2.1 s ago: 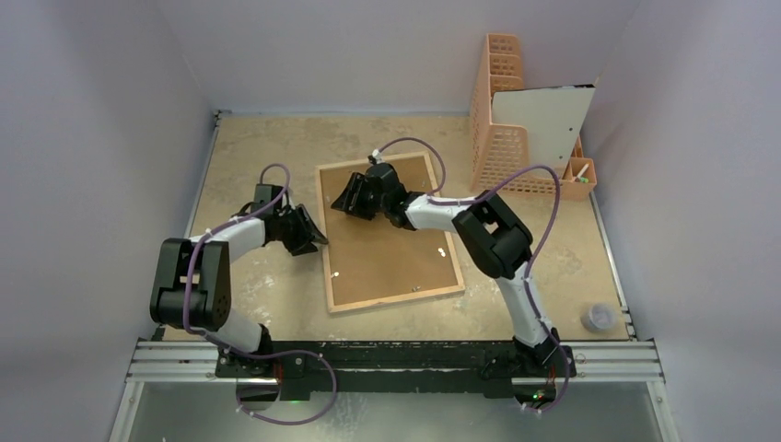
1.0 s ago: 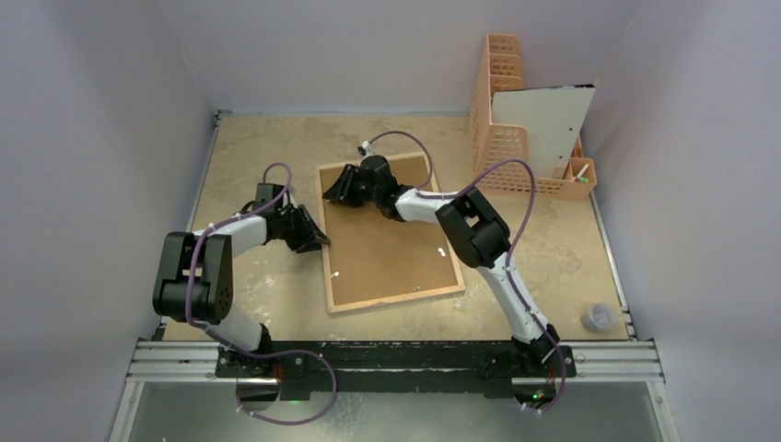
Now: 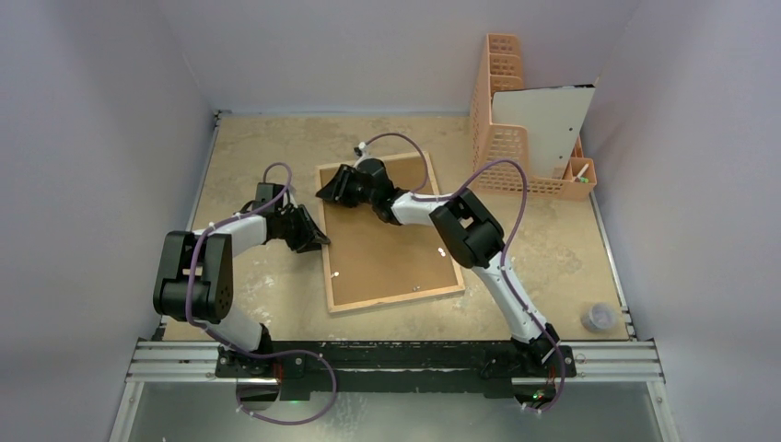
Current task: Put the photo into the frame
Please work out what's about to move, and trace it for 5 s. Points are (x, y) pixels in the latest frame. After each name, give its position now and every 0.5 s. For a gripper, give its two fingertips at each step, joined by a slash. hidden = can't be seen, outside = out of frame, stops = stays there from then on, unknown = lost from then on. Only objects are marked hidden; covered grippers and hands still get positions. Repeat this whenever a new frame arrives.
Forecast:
robot's right gripper: (317, 196)/(324, 198) (328, 199)/(337, 202) (346, 236)/(357, 237) (330, 277)/(338, 277) (324, 275)/(333, 275) (324, 274)/(335, 273) (325, 272)/(337, 270) (320, 270)/(332, 267) (320, 274)/(331, 271) (320, 264)/(333, 262) (330, 276)/(342, 274)

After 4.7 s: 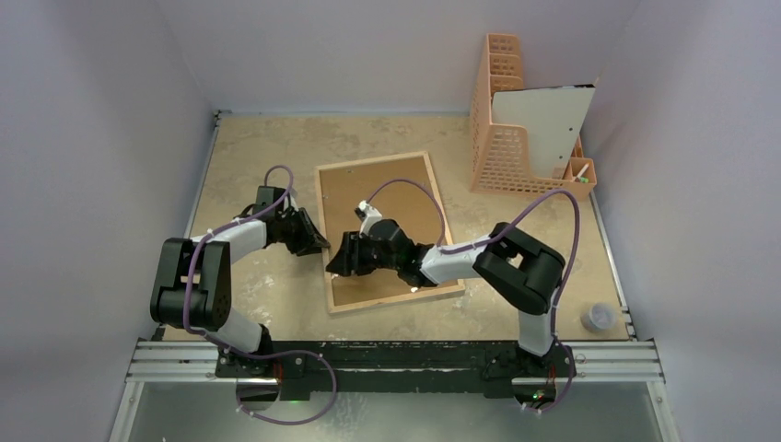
robot's right gripper: (327, 268)/(339, 266) (328, 279)/(338, 277) (323, 277)/(332, 276) (331, 274)/(341, 271) (413, 211)/(443, 216) (433, 243)/(463, 243) (434, 246)/(461, 245) (438, 250)/(457, 249) (445, 248)/(452, 248) (443, 247)/(457, 248) (420, 192)/(448, 196)

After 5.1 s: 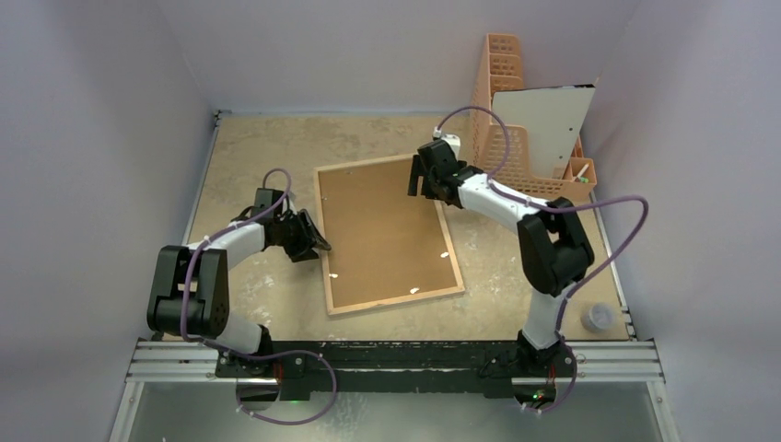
robot's right gripper: (417, 189)/(446, 192) (415, 188)/(441, 189) (422, 183)/(441, 185) (429, 183)/(436, 184) (432, 186)/(437, 186) (426, 178)/(444, 179) (428, 186)/(440, 186) (432, 186)/(438, 186) (430, 185)/(441, 186) (426, 179)/(442, 181) (432, 182)/(436, 182)

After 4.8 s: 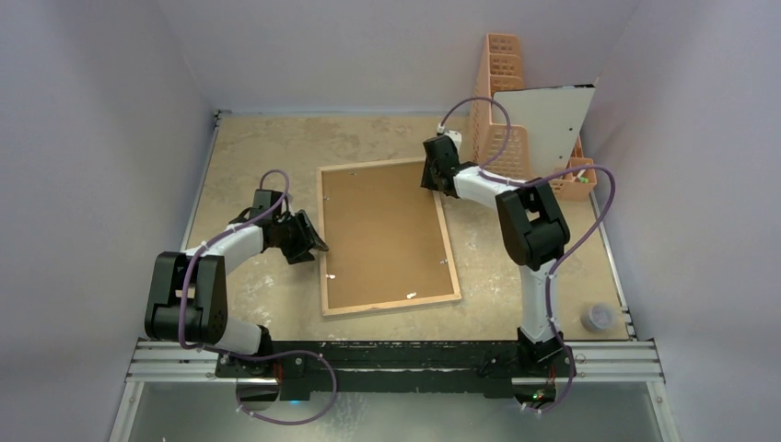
robot's right gripper: (429, 182)/(438, 183) (431, 182)/(436, 182) (417, 159)/(431, 162) (353, 188)/(362, 193) (345, 180)/(354, 185) (344, 170)/(352, 175) (344, 167)/(353, 173) (347, 165)/(356, 170) (348, 165)/(357, 170) (357, 151)/(370, 156) (346, 165)/(357, 168)

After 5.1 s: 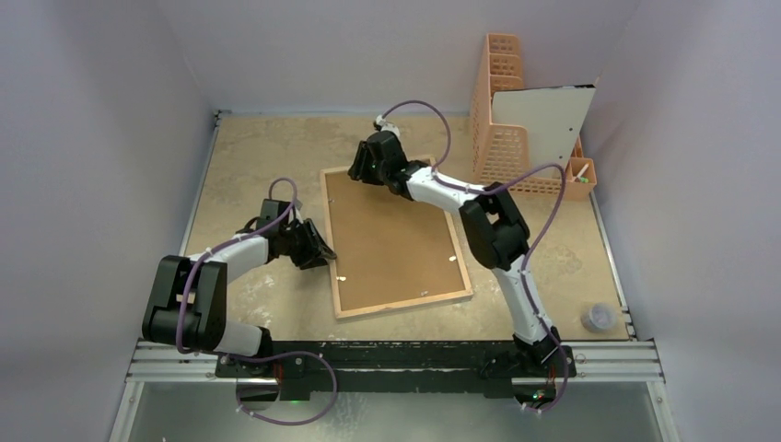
robot's left gripper: (326, 261)/(334, 256) (312, 237)/(329, 228) (321, 168)/(341, 160) (338, 164)/(355, 161) (326, 170)/(344, 171) (298, 193)/(319, 192) (286, 244)/(309, 244) stops
robot's right gripper: (351, 172)/(363, 174) (406, 218)/(426, 220) (421, 284)/(441, 285) (424, 303)/(446, 307) (425, 277)/(447, 285) (435, 242)/(456, 250) (442, 234)/(463, 240) (450, 237)/(464, 240) (450, 235)/(465, 238) (455, 236)/(464, 237) (456, 235)/(464, 237)

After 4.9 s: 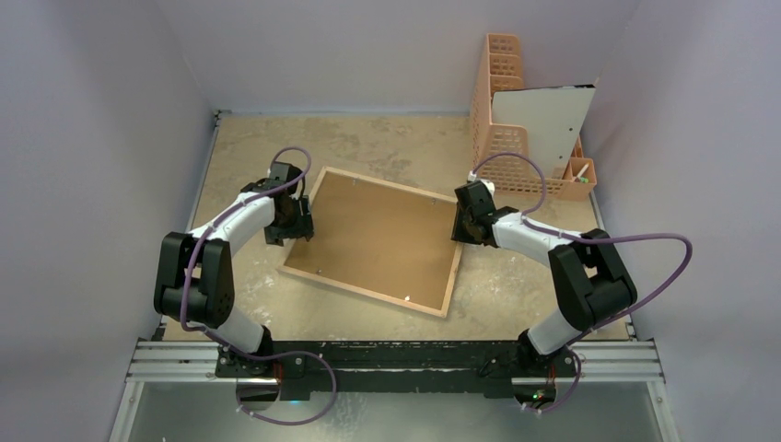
robot's left gripper: (283, 243)/(308, 238) (282, 245)/(307, 239) (282, 244)/(307, 236) (279, 260)/(303, 245) (279, 271)/(303, 255) (279, 271)/(303, 256) (279, 271)/(303, 256) (279, 271)/(303, 256) (279, 271)/(303, 256) (274, 225)/(302, 208) (268, 208)/(292, 191)

